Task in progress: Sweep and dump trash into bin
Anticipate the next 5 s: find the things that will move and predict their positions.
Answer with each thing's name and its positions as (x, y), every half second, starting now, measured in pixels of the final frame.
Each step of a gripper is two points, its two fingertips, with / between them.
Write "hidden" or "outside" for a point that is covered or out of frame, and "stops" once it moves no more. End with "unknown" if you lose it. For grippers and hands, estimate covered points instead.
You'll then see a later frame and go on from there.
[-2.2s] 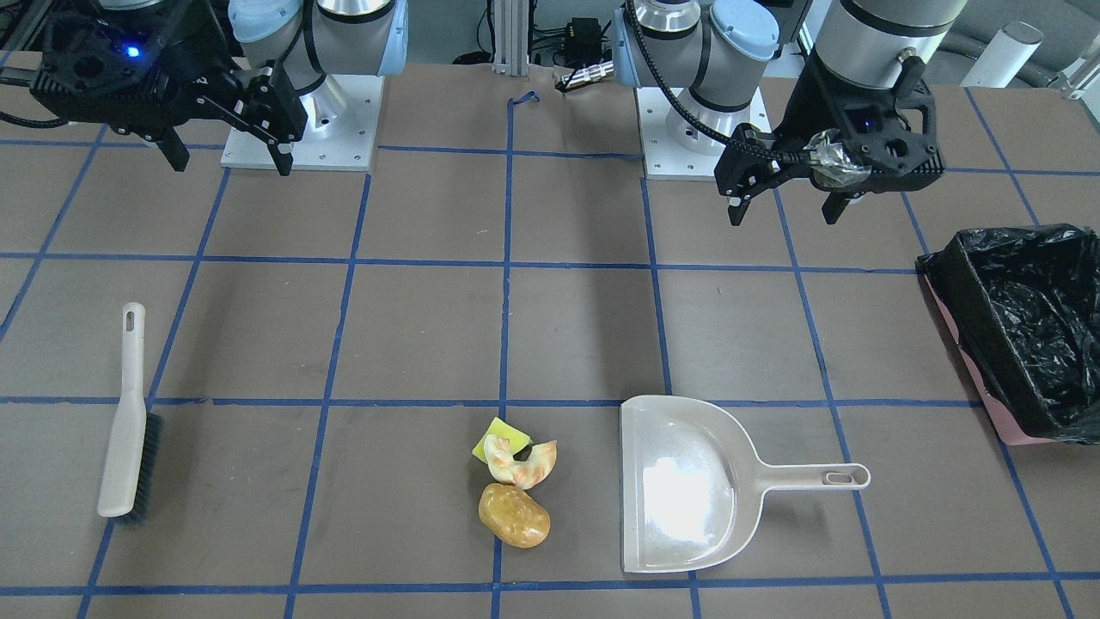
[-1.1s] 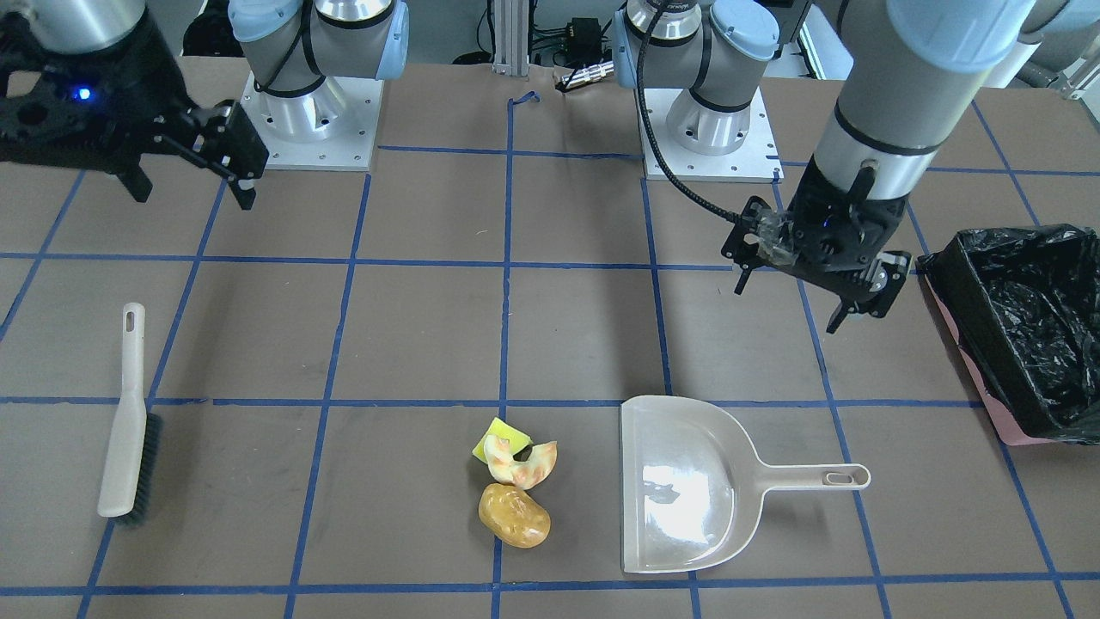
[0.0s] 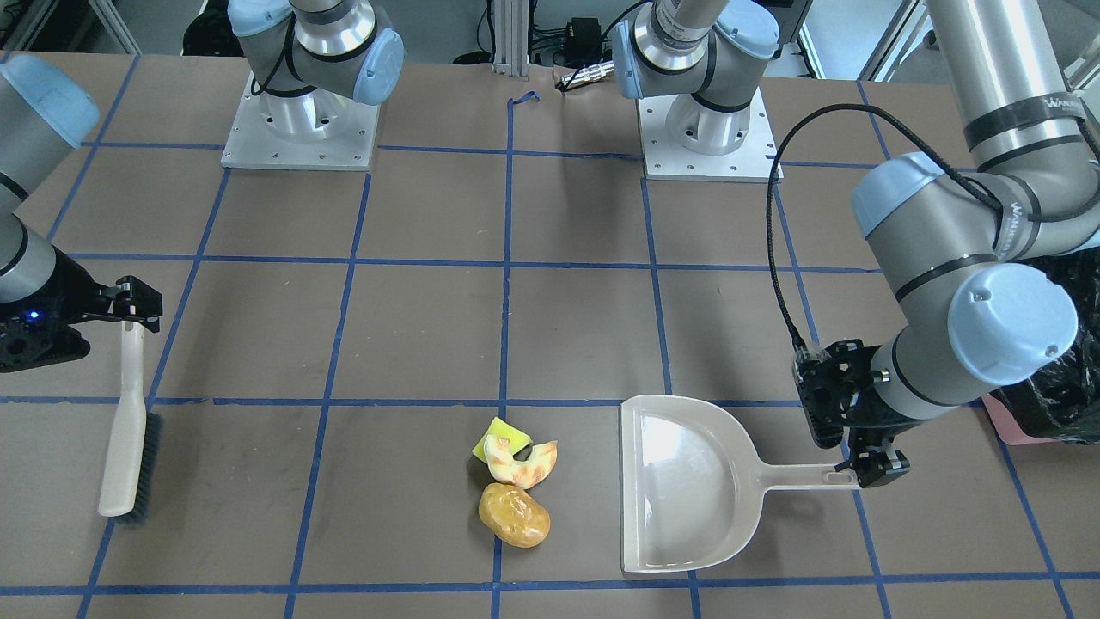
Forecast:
white hand brush: (129, 425) (129, 425) (129, 425) (131, 424) (136, 424) (141, 423) (170, 415) (199, 407) (242, 401) (319, 398) (396, 394)
white dustpan: (703, 481) (703, 481) (703, 481) (703, 481) (703, 481) (703, 482) (703, 487) (703, 492) (701, 495) (692, 495) (684, 495)
robot's left gripper: (840, 463)/(814, 392) (841, 497)/(821, 426) (838, 519)/(819, 448) (831, 508)/(812, 440) (831, 506)/(811, 439) (824, 503)/(805, 439) (821, 494)/(809, 455) (818, 488)/(811, 463) (811, 490)/(805, 465) (798, 492)/(792, 467) (796, 492)/(790, 467)
robot's right gripper: (154, 327)/(80, 340) (162, 338)/(93, 353) (163, 334)/(101, 348) (159, 333)/(108, 344) (153, 336)/(122, 343) (147, 338)/(127, 342) (142, 334)/(122, 337) (205, 319)/(184, 319) (306, 308)/(286, 305) (380, 294)/(361, 289) (445, 305)/(428, 299)

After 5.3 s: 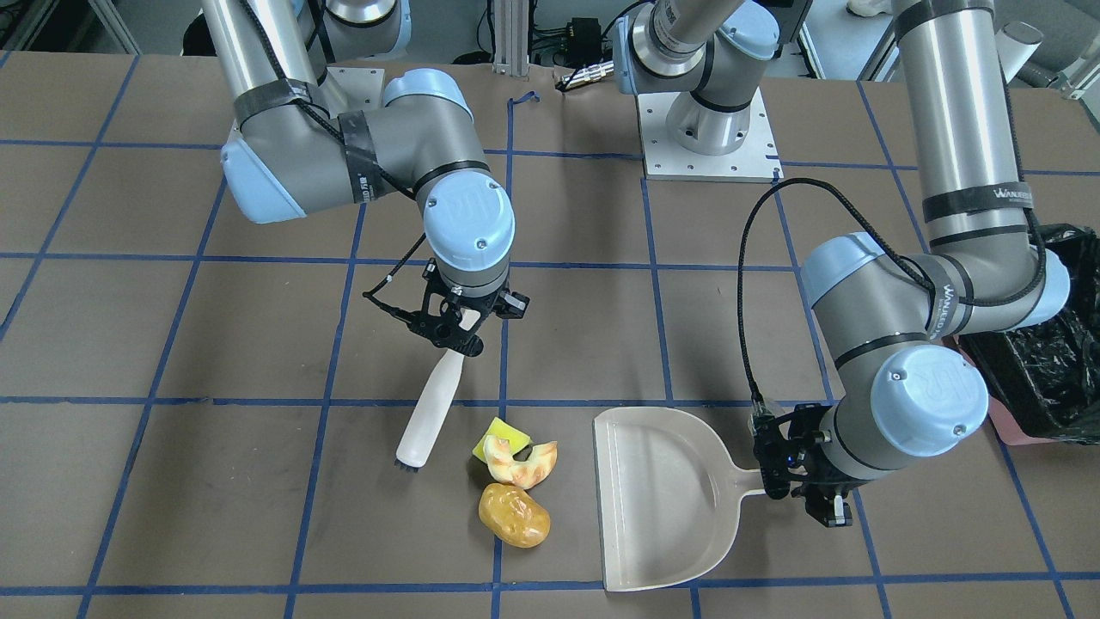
white hand brush: (437, 392) (456, 403) (475, 414) (502, 420) (537, 421) (572, 422) (579, 425) (552, 430) (525, 435) (513, 446) (524, 466)
yellow sponge piece: (500, 442) (504, 444) (507, 446) (528, 448) (565, 449) (602, 450) (618, 450) (609, 450) (600, 449) stops
small croissant: (521, 464) (522, 465) (524, 466) (546, 471) (590, 481) (634, 491) (660, 496) (665, 495) stops
golden-brown potato: (514, 514) (515, 516) (515, 517) (522, 524) (533, 535) (545, 547) (552, 554) (552, 554) (552, 554) (558, 551) (572, 545)
robot's right gripper: (482, 309)/(466, 302) (519, 309)/(504, 301) (529, 325)/(513, 317) (545, 352)/(529, 345) (564, 349)/(547, 344) (583, 338)/(565, 336) (626, 319)/(608, 319) (638, 313)/(620, 313) (557, 326)/(538, 324) (474, 382)/(453, 381) (468, 410)/(449, 412)

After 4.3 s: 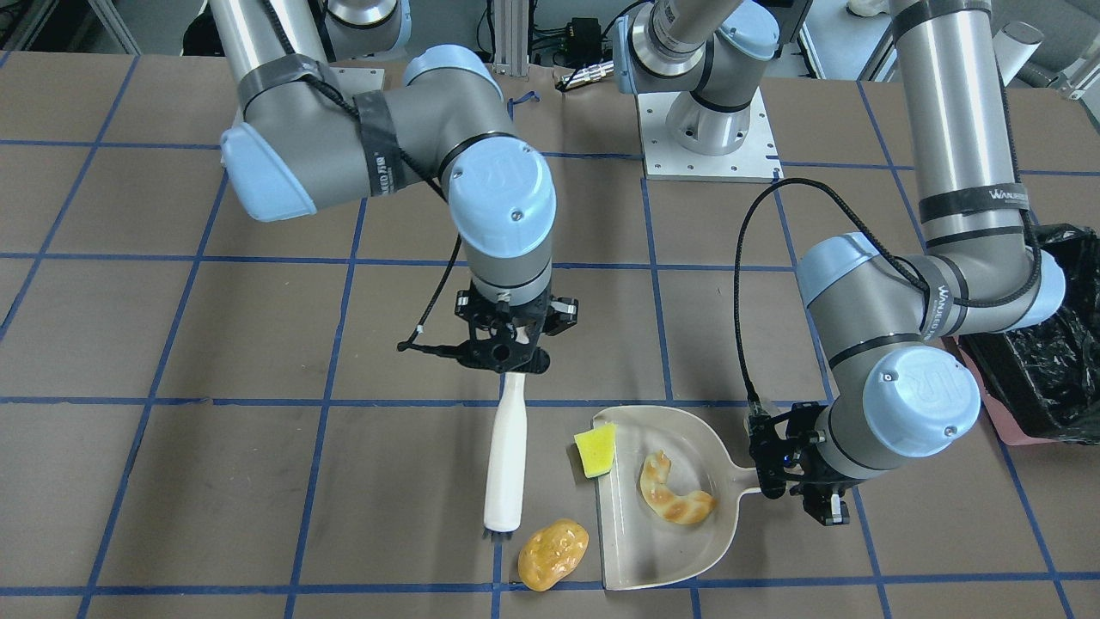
white hand brush: (509, 438) (520, 458) (531, 478) (548, 490) (587, 472) (625, 455) (628, 449) (566, 461) (503, 473) (339, 458) (182, 443)
white dustpan: (679, 495) (679, 495) (679, 495) (679, 495) (679, 495) (679, 495) (679, 495) (676, 496) (674, 497) (684, 495) (719, 484)
yellow sponge piece: (595, 449) (595, 449) (595, 449) (601, 448) (627, 446) (653, 443) (664, 442) (657, 441) (650, 440) (656, 438) (689, 426)
small croissant: (672, 493) (672, 493) (672, 493) (674, 493) (681, 491) (689, 489) (692, 488) (687, 488) (682, 487) (691, 485) (726, 475)
golden-brown potato: (552, 554) (566, 547) (580, 541) (598, 535) (628, 526) (658, 517) (670, 512) (657, 512) (644, 512) (651, 511) (689, 500)
robot's left gripper: (794, 490)/(788, 465) (793, 490)/(787, 465) (794, 490)/(788, 465) (794, 490)/(788, 465) (794, 490)/(788, 465) (795, 489)/(789, 464) (795, 489)/(789, 464) (793, 490)/(787, 464) (791, 491)/(785, 465) (793, 492)/(786, 467) (836, 481)/(828, 455)
robot's right gripper: (497, 356)/(477, 354) (461, 408)/(441, 408) (494, 403)/(475, 405) (551, 377)/(533, 379) (608, 351)/(590, 352) (647, 345)/(630, 344) (632, 344)/(614, 344) (595, 347)/(577, 346) (537, 356)/(518, 355) (358, 348)/(337, 346) (196, 346)/(176, 345)

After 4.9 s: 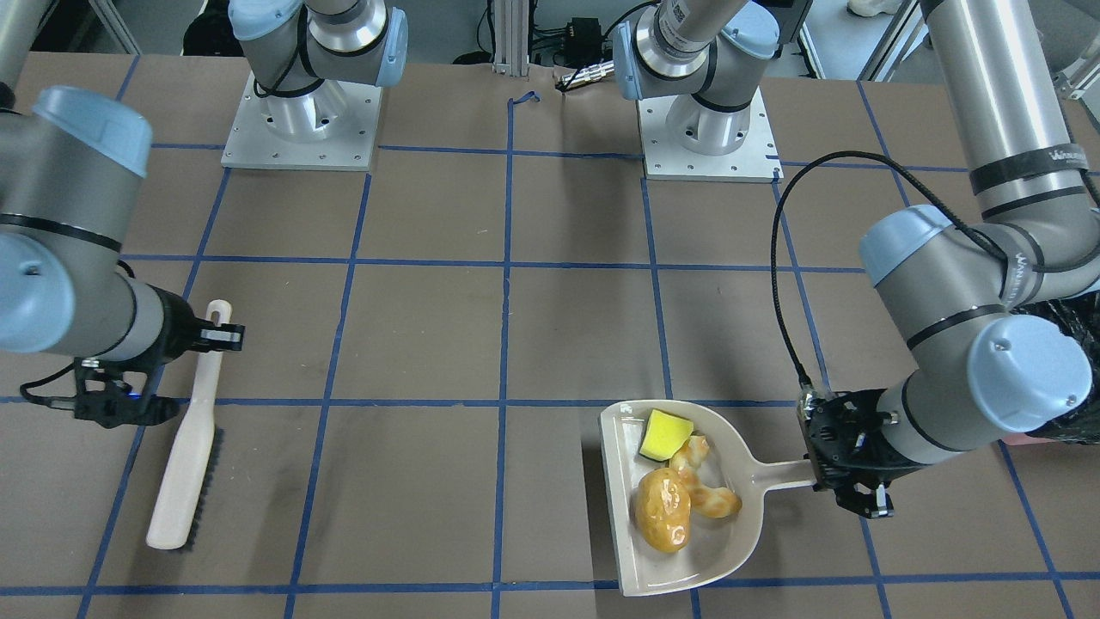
white hand brush: (191, 440) (162, 451) (133, 461) (118, 465) (117, 464) (119, 464) (120, 464) (124, 460) stops
white dustpan: (694, 493) (776, 462) (858, 431) (964, 369) (1051, 309) (1074, 299) (1098, 290) (1098, 294) (1098, 299) (1098, 295) (1098, 287)
yellow sponge piece: (665, 435) (744, 405) (824, 376) (927, 319) (1004, 268) hidden hidden hidden hidden hidden hidden
small croissant: (701, 483) (783, 455) (865, 427) (968, 371) (1043, 322) hidden hidden hidden hidden hidden hidden
golden-brown potato: (663, 509) (748, 478) (833, 447) (940, 385) (1031, 322) (1064, 306) (1097, 290) (1096, 292) (1091, 295) (1060, 293) (1017, 290)
robot's left gripper: (815, 487)/(808, 461) (906, 464)/(898, 437) (1010, 438)/(1001, 412) outside outside outside outside outside outside outside outside
robot's right gripper: (237, 343)/(216, 341) (152, 361)/(131, 361) (148, 373)/(128, 373) (150, 371)/(131, 371) (149, 371)/(130, 371) (149, 372)/(130, 372) (150, 372)/(129, 372) (153, 371)/(127, 371) (149, 371)/(115, 370) (123, 344)/(46, 342) (119, 273)/(25, 271)

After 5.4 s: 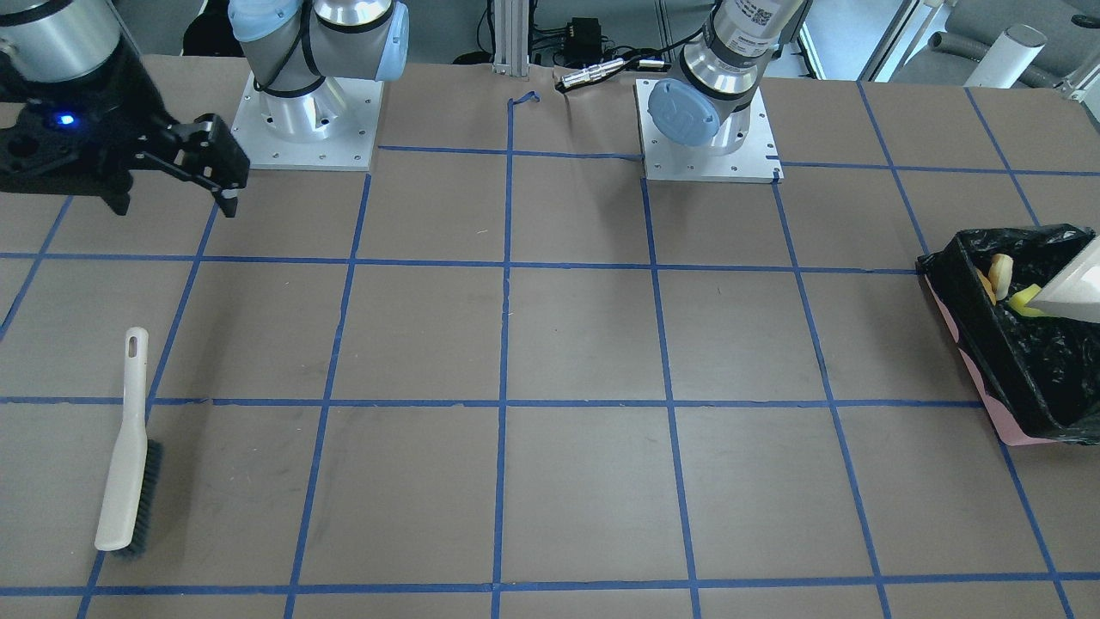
white dustpan: (1098, 280) (1098, 280) (1033, 312) (958, 347) (882, 389) (804, 443) (726, 497) (715, 506) stops
robot's left gripper: outside outside outside outside (957, 466)/(952, 439) (856, 506)/(850, 479) (841, 504)/(835, 478) (834, 502)/(826, 476) (826, 502)/(816, 468) (824, 495)/(806, 436) (787, 423)/(754, 359)
robot's right gripper: (224, 213)/(124, 210) (298, 202)/(198, 201) (300, 235)/(199, 237) (275, 237)/(174, 240) (269, 225)/(168, 229) (272, 211)/(172, 214) stops

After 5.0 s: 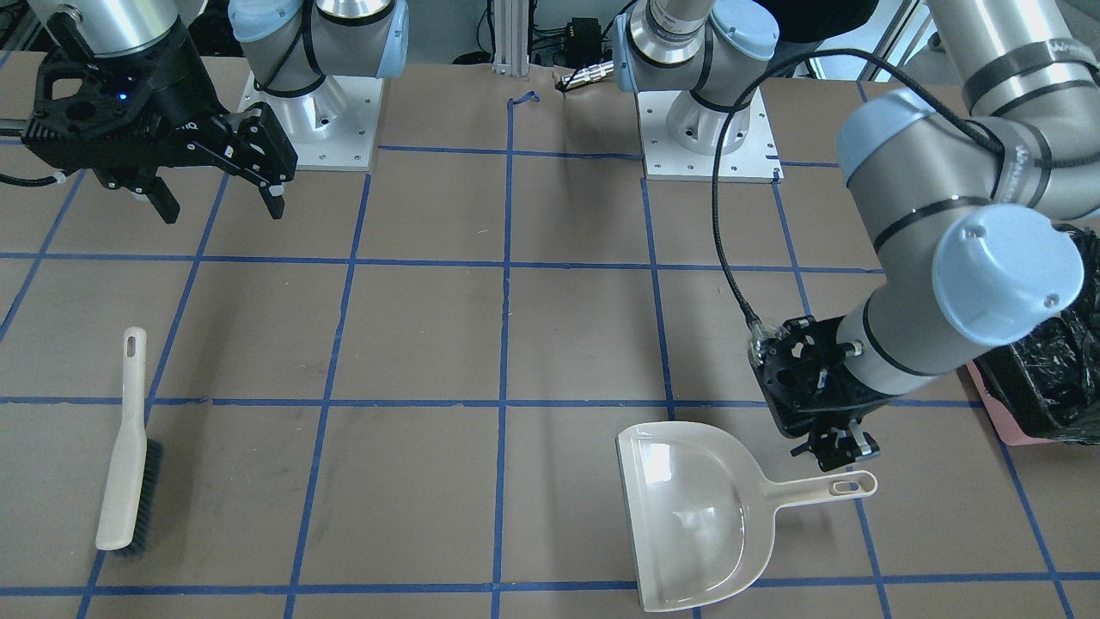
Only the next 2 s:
robot's left gripper: (787, 425)/(755, 361) (792, 323)/(725, 263) (807, 258)/(722, 233) (820, 244)/(734, 233) (826, 238)/(739, 227)

